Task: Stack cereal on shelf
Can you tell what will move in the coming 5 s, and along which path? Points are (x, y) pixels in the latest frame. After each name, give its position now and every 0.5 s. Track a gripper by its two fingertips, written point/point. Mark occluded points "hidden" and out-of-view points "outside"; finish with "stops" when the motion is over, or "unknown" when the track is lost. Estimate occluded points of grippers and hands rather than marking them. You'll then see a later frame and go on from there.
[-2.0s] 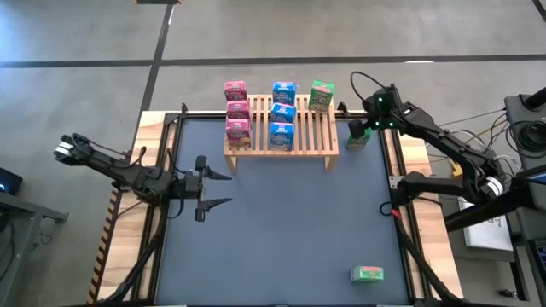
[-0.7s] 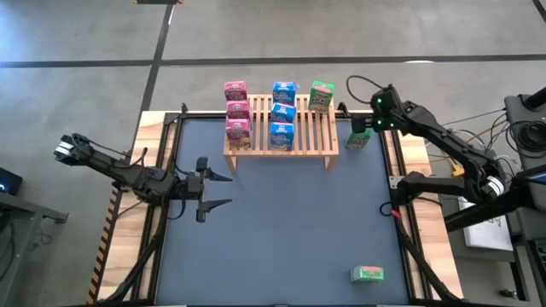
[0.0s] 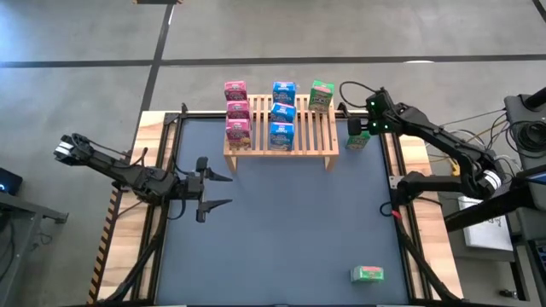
green cereal box: (359, 137) (357, 138) (357, 138) (357, 138) (359, 135) (364, 126) (357, 121) (343, 119) (330, 116) (324, 115) (323, 116)
robot's right gripper: (351, 127)/(369, 126) (348, 131)/(367, 129) (348, 131)/(367, 129) (349, 131)/(367, 129) (351, 129)/(365, 127) (358, 120)/(373, 118) (358, 110)/(373, 108) (336, 114)/(351, 111) (321, 110)/(335, 106) (315, 112)/(330, 107) (315, 112)/(330, 108)

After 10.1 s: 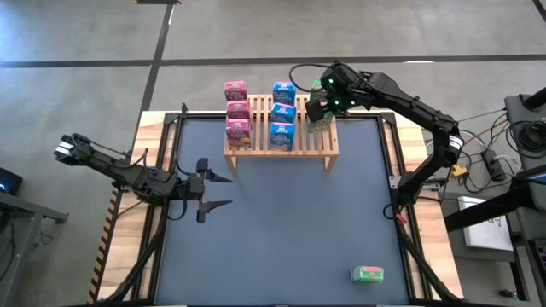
robot's left gripper: (233, 182)/(232, 200) (233, 182)/(232, 200) (233, 182)/(232, 200) (233, 183)/(232, 200) (232, 183)/(232, 200) (232, 183)/(232, 200) (233, 183)/(232, 201) (233, 183)/(232, 201) (232, 183)/(232, 201) (229, 181)/(228, 199) (212, 173)/(211, 191)
robot's right gripper: (310, 112)/(326, 106) (310, 112)/(326, 106) (309, 113)/(327, 105) (311, 112)/(329, 104) (319, 108)/(336, 97) (323, 164)/(330, 142) (324, 213)/(329, 190) (334, 223)/(341, 202) (346, 253)/(353, 233) (330, 254)/(335, 229) (312, 253)/(318, 225)

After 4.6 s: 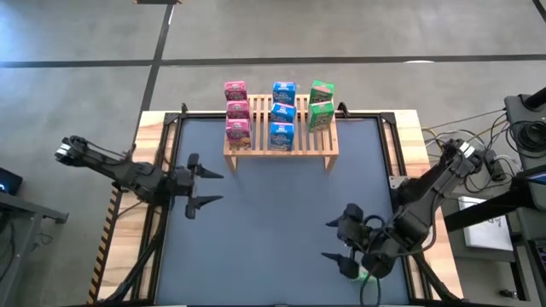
robot's left gripper: (225, 178)/(224, 196) (214, 175)/(213, 192) (219, 184)/(216, 200) (220, 184)/(217, 201) (223, 190)/(220, 206) (224, 191)/(221, 207) (224, 191)/(221, 207) (224, 192)/(221, 208) (225, 193)/(221, 209) (226, 194)/(222, 210) (226, 198)/(221, 214)
robot's right gripper: (325, 255)/(328, 228) (310, 252)/(318, 225) (322, 238)/(329, 211) (335, 271)/(330, 242) outside/(331, 278) (338, 298)/(332, 268) (359, 284)/(360, 258) (366, 286)/(369, 260) (366, 288)/(369, 262) (369, 285)/(371, 261) (370, 281)/(371, 265)

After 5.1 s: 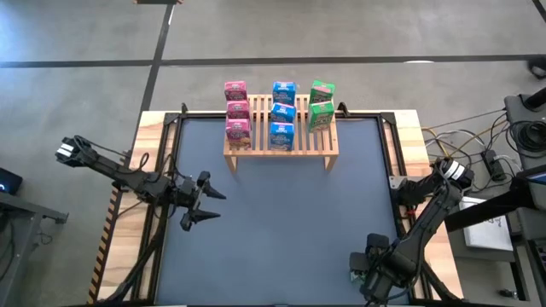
green cereal box: (367, 275) (362, 277) (349, 272) (326, 248) (313, 232) (309, 231) (309, 230) (308, 229) (304, 225) (294, 219) (287, 213)
robot's left gripper: (226, 200)/(221, 215) (229, 202)/(224, 217) (233, 203)/(228, 219) (247, 214)/(242, 230) (279, 223)/(276, 241) (298, 225)/(294, 250) (301, 221)/(299, 242) (300, 226)/(299, 236) (300, 226)/(299, 236) (291, 216)/(290, 226) (282, 208)/(280, 219)
robot's right gripper: (370, 281)/(371, 265) (368, 281)/(370, 268) (349, 280)/(349, 266) (321, 250)/(323, 237) (308, 233)/(311, 220) (305, 233)/(307, 221) (303, 234)/(305, 221) (302, 235)/(304, 222) (302, 228)/(304, 214) (329, 218)/(335, 204) (319, 245)/(317, 230)

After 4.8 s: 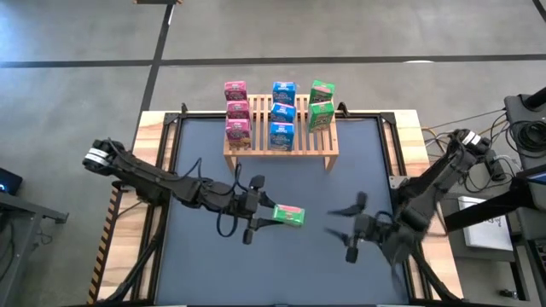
green cereal box: (288, 215) (286, 210) (284, 205) (283, 203) (284, 205) (283, 200) (284, 197) (284, 197) (285, 198) (299, 185) (322, 164)
robot's left gripper: (285, 211)/(284, 222) (277, 206)/(275, 217) (277, 198)/(276, 208) (277, 198)/(277, 208) (277, 198)/(277, 209) (275, 193)/(275, 203) (276, 193)/(276, 204) (277, 193)/(277, 204) (277, 193)/(276, 205) (263, 181)/(263, 203) (247, 179)/(245, 202)
robot's right gripper: (325, 226)/(328, 212) (308, 213)/(309, 200) (303, 213)/(303, 198) (299, 213)/(301, 190) (286, 215)/(288, 191) (285, 214)/(287, 191) (283, 208)/(286, 186) (283, 205)/(285, 189) (284, 205)/(284, 195) (290, 200)/(291, 191) (320, 171)/(321, 162)

